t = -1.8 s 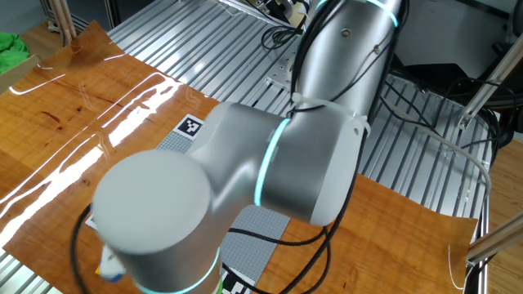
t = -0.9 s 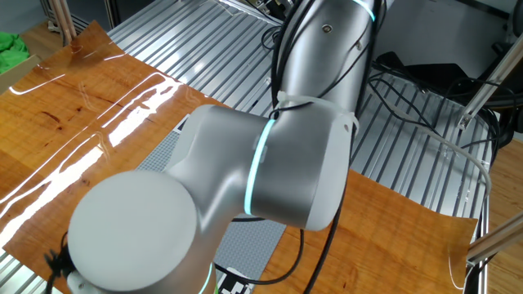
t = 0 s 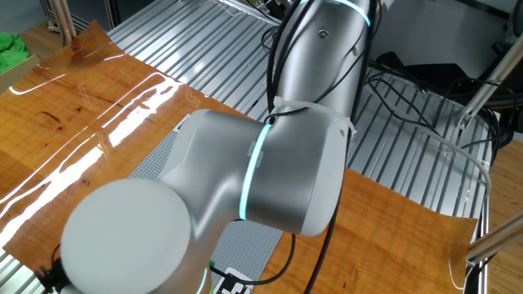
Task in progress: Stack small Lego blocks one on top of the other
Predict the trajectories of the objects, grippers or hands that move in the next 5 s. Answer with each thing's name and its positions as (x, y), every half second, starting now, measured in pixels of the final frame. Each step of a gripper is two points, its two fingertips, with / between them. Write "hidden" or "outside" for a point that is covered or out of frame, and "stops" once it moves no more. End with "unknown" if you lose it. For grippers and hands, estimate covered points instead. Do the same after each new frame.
gray Lego baseplate: (205, 200) (205, 200) (205, 200) (205, 200) (205, 200) (205, 200) (205, 200) (205, 200) (206, 199) (208, 196) (213, 189)

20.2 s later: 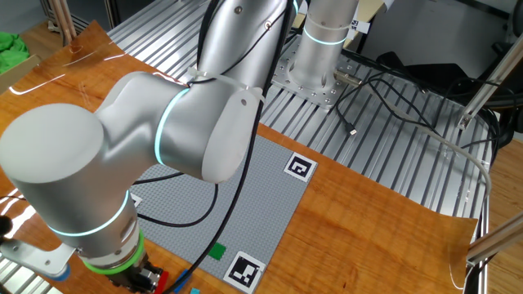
robot gripper: (135, 287)/(152, 292) (135, 286)/(151, 292) (135, 285)/(151, 292) (134, 284)/(150, 292) (133, 284)/(149, 292) (132, 283)/(148, 291) (131, 283)/(147, 291) (134, 275)/(151, 283) (138, 268)/(155, 276) stops

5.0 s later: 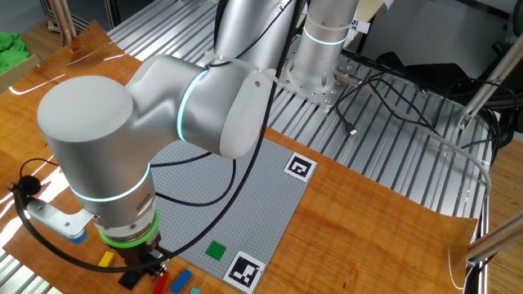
small orange Lego block: (150, 276) (150, 276) (150, 276) (150, 276) (150, 276) (150, 275) (150, 275) (150, 275) (166, 261) (177, 260) (193, 257)
robot gripper: (141, 270)/(158, 278) (143, 268)/(159, 276) (144, 268)/(160, 276) (144, 270)/(159, 277) (145, 271)/(157, 277) (146, 272)/(154, 276) (146, 272)/(154, 276) (146, 272)/(154, 276) (163, 259)/(171, 263) (173, 257)/(181, 261) (190, 254)/(198, 258)

